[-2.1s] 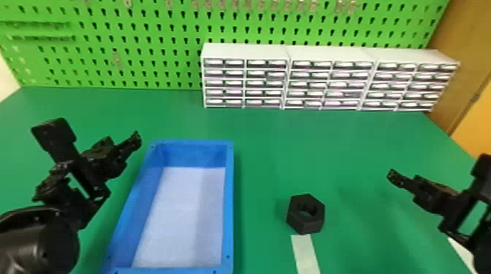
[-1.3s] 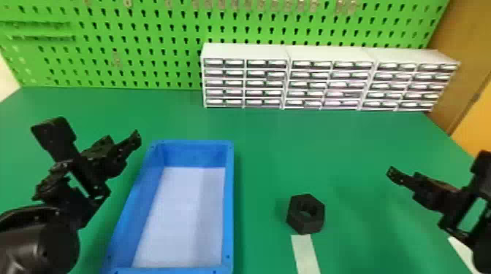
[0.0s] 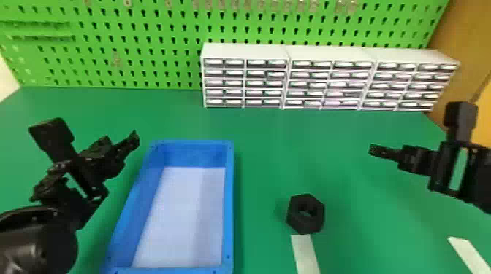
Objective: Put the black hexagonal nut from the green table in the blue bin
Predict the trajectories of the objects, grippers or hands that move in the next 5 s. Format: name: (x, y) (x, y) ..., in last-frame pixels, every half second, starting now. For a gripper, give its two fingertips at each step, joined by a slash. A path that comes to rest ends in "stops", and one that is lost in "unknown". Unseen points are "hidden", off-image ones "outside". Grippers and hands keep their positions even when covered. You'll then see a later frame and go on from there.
robot's right gripper: (370, 148)/(395, 153) (360, 151)/(388, 153) (344, 170)/(372, 172) (342, 181)/(370, 183) (337, 185)/(366, 186) (331, 190)/(358, 191) (321, 187)/(348, 187) (311, 193)/(337, 191) (308, 197)/(334, 196) (307, 202)/(332, 200) (307, 204)/(333, 203)

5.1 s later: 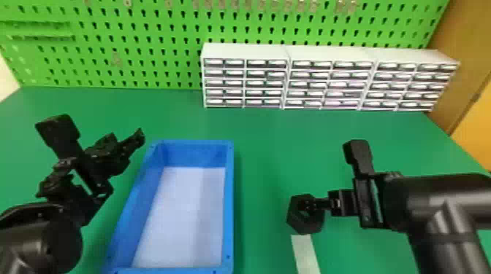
black hexagonal nut: (305, 214) (305, 214) (305, 214) (305, 214) (305, 216) (306, 217) (306, 218) (307, 216) (309, 211) (325, 196) (341, 181)
robot's right gripper: (307, 205)/(333, 203) (307, 206)/(332, 205) (306, 208)/(332, 207) (306, 211)/(332, 209) (307, 213)/(332, 212) (306, 214)/(331, 213) (307, 214)/(328, 213) (311, 214)/(321, 214) (311, 215)/(321, 214) (324, 208)/(334, 207) (352, 184)/(362, 183)

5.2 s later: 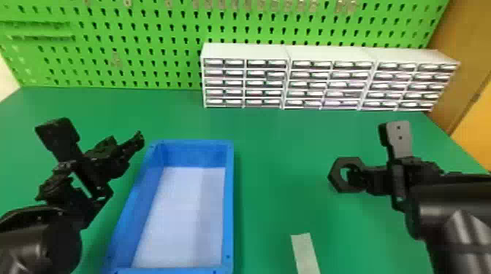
black hexagonal nut: (348, 175) (354, 135) (329, 96) (267, 86) (231, 111) (199, 132) (190, 138) (191, 173) (198, 180) (203, 178) (203, 178)
robot's right gripper: (353, 171)/(364, 170) (360, 128)/(373, 126) (333, 88)/(346, 86) (270, 80)/(281, 78) (223, 107)/(234, 103) (203, 124)/(213, 119) (194, 130)/(205, 125) (189, 135)/(205, 127) (189, 137)/(208, 127) (194, 136)/(214, 126) (217, 130)/(238, 121)

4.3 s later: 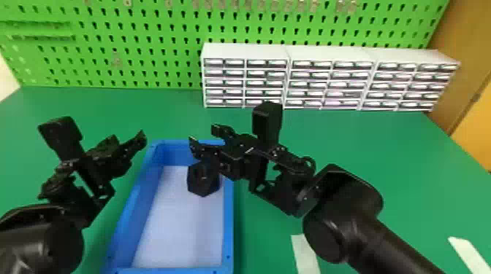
robot's left gripper: (116, 137)/(142, 133) (115, 137)/(141, 133) (114, 137)/(140, 133) (114, 136)/(140, 132) (113, 134)/(138, 130) (109, 133)/(135, 129) (100, 129)/(126, 125) (99, 126)/(125, 121) (103, 127)/(129, 122) (106, 127)/(132, 123) (107, 128)/(133, 124)
robot's right gripper: (190, 138)/(209, 127) (206, 133)/(227, 123) (236, 126)/(257, 119) (288, 118)/(309, 114) (335, 118)/(357, 119) (365, 129)/(393, 133) (382, 138)/(411, 143) (393, 140)/(422, 146) (389, 138)/(418, 144) (381, 141)/(407, 144) (376, 143)/(400, 146)

